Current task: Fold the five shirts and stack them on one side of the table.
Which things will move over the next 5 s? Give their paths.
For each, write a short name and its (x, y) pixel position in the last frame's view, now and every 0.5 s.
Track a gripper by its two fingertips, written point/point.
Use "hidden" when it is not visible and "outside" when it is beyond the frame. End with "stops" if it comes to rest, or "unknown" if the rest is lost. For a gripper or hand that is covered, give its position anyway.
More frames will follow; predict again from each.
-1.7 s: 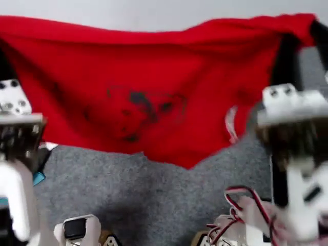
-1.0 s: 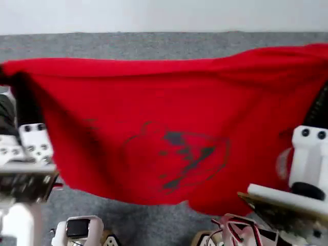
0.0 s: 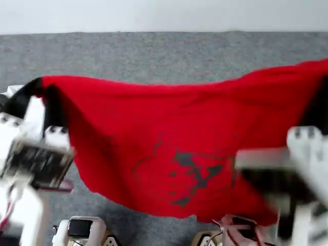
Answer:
red t-shirt: (195, 141) (187, 132) (182, 126) (182, 140) (184, 149) (184, 153) stops
left gripper: (40, 79)/(48, 85) (78, 70)/(85, 73) (105, 66)/(110, 68) (104, 98)/(108, 100) (102, 131)/(107, 132) (103, 152)/(108, 153) (99, 157)/(104, 158) (94, 161)/(104, 164) (91, 153)/(102, 157) (98, 140)/(108, 142) (106, 132)/(112, 134)
right gripper: outside outside (261, 64)/(266, 63) (252, 101)/(257, 99) (241, 143)/(246, 142) (235, 174)/(240, 172) (235, 177)/(241, 175) (234, 181)/(244, 177) (235, 178)/(245, 174) (237, 158)/(247, 153) (236, 143)/(245, 139)

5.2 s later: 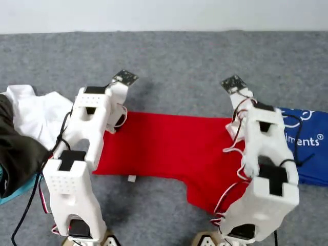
left gripper: (108, 131)/(113, 133) (121, 128)/(126, 130) (162, 148)/(166, 156) (198, 173)/(200, 188) (210, 188)/(212, 203) (213, 188)/(214, 197) (210, 172)/(211, 177) (199, 147)/(202, 152) (192, 133)/(196, 138) (194, 128)/(203, 137) (205, 138)/(212, 149)
right gripper: (235, 139)/(243, 136) (244, 131)/(251, 129) (269, 141)/(275, 141) outside outside outside outside outside outside outside outside

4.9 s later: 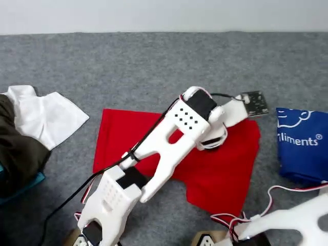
left gripper: (206, 139)/(213, 150) (199, 135)/(207, 145) (192, 130)/(200, 140) (214, 147)/(219, 157) (221, 157)/(226, 166) (217, 158)/(221, 166) (201, 156)/(204, 161) (190, 150)/(194, 155) (184, 143)/(188, 147) stops

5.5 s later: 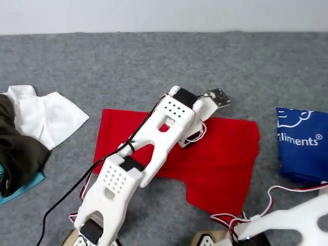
red t-shirt: (184, 153) (184, 153) (184, 153) (184, 152) (180, 148) (175, 143) stops
left gripper: (181, 144)/(185, 148) (192, 165)/(195, 170) (204, 187)/(206, 192) (215, 202)/(216, 207) (220, 187)/(221, 192) (206, 153)/(208, 158) (194, 139)/(197, 144) (194, 135)/(198, 140) (194, 131)/(198, 136) (192, 128)/(198, 135) (192, 143)/(199, 150)

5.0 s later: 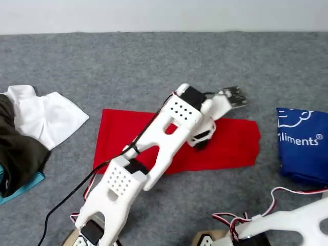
red t-shirt: (174, 142) (173, 141) (173, 142) (173, 142) (173, 142) (173, 142) (172, 142) (169, 140) (167, 139) (180, 138) (188, 139)
left gripper: (192, 143)/(199, 150) (177, 143)/(184, 150) (172, 128)/(182, 138) (127, 135)/(146, 140) (95, 138)/(121, 139) (90, 137)/(115, 137) (107, 139)/(113, 141) (122, 135)/(128, 137) (137, 130)/(143, 132) (179, 137)/(184, 141) (190, 137)/(195, 141)

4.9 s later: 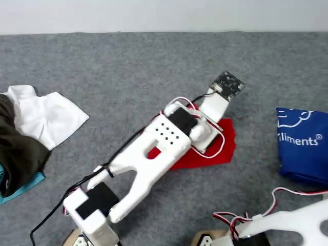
red t-shirt: (188, 139) (189, 141) (191, 143) (191, 148) (191, 152) (191, 152) (191, 152) (191, 152) (191, 151) (193, 146) (194, 142)
left gripper: (195, 139)/(200, 143) (176, 132)/(181, 136) (170, 139)/(175, 142) (188, 166)/(193, 172) (167, 155)/(176, 163) (105, 131)/(120, 136) (68, 125)/(84, 126) (61, 125)/(78, 125) (55, 125)/(72, 124) stops
right gripper: outside outside outside outside outside (238, 145)/(254, 142) (233, 143)/(249, 141) (225, 140)/(240, 137) (218, 135)/(231, 133) (220, 122)/(229, 119) (222, 112)/(228, 111)

